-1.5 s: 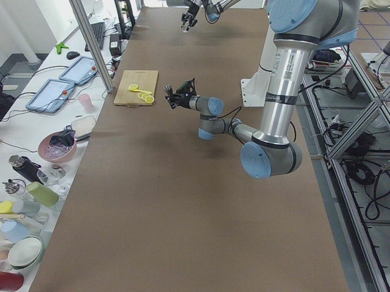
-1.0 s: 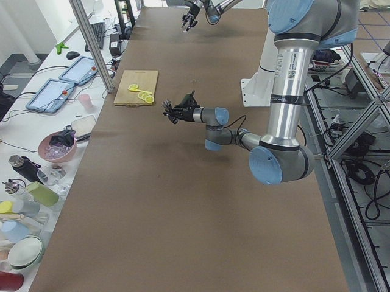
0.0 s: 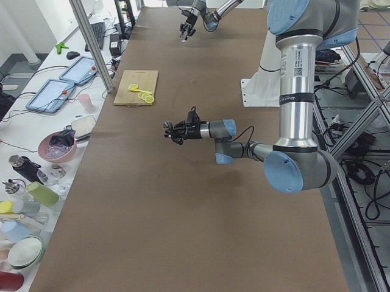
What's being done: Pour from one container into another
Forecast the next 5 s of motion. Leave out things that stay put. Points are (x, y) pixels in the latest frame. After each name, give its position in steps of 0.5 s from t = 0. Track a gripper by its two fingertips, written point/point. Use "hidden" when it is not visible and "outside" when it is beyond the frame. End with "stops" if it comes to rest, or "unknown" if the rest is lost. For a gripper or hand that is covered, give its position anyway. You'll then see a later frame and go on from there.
metal jigger: (169, 131) (173, 137) (177, 142) (183, 148) (187, 153) (188, 154) (188, 153) (188, 152) (188, 151) (184, 145) (181, 144)
small clear glass: (184, 36) (185, 39) (186, 42) stops
robot's left gripper: (164, 135)/(165, 132) (167, 142)/(167, 139) (172, 146)/(172, 143) (179, 152)/(180, 150) (182, 156)/(182, 153) (183, 158)/(183, 155) (183, 157)/(184, 154) (183, 157)/(184, 155) (182, 155)/(183, 152) (179, 150)/(179, 147) (175, 149)/(176, 146)
robot's right gripper: (185, 41)/(181, 39) (187, 45)/(182, 43) (187, 47)/(183, 45) (187, 47)/(183, 45) (187, 47)/(182, 45) (186, 47)/(182, 45) (187, 48)/(182, 45) (187, 47)/(182, 45) (188, 46)/(183, 44) (191, 45)/(183, 42) (195, 42)/(188, 39)

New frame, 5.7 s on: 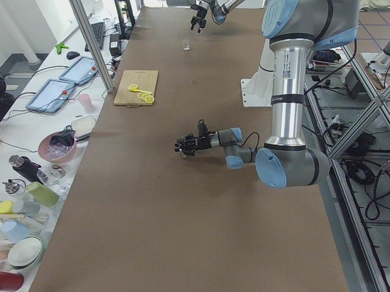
robot's left gripper: (175, 150)/(175, 146) (177, 153)/(177, 142) (177, 152)/(177, 140) (175, 147)/(176, 135) (176, 140)/(179, 127) (175, 130)/(180, 117) (166, 119)/(173, 108) (149, 120)/(156, 111) (141, 125)/(149, 116) (135, 131)/(143, 119) (132, 156)/(142, 141)
robot's right gripper: (198, 34)/(192, 32) (196, 32)/(192, 30) (192, 32)/(190, 29) (191, 30)/(191, 26) (190, 26)/(192, 21) (188, 20)/(190, 15) (190, 11)/(191, 6) (193, 9)/(194, 3) (192, 8)/(193, 2) stops

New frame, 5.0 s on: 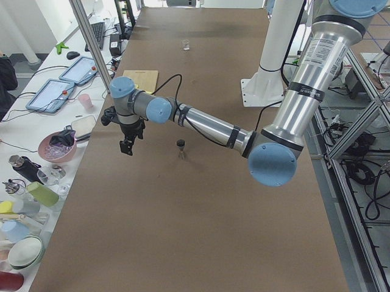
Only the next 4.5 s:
robot's left gripper: (132, 155)/(141, 140) (161, 185)/(168, 166) (179, 199)/(183, 177) (184, 225)/(185, 201) (184, 233)/(185, 209) (185, 234)/(185, 210) (189, 238)/(189, 213) (191, 239)/(190, 215) (188, 237)/(188, 213) (187, 236)/(187, 211)

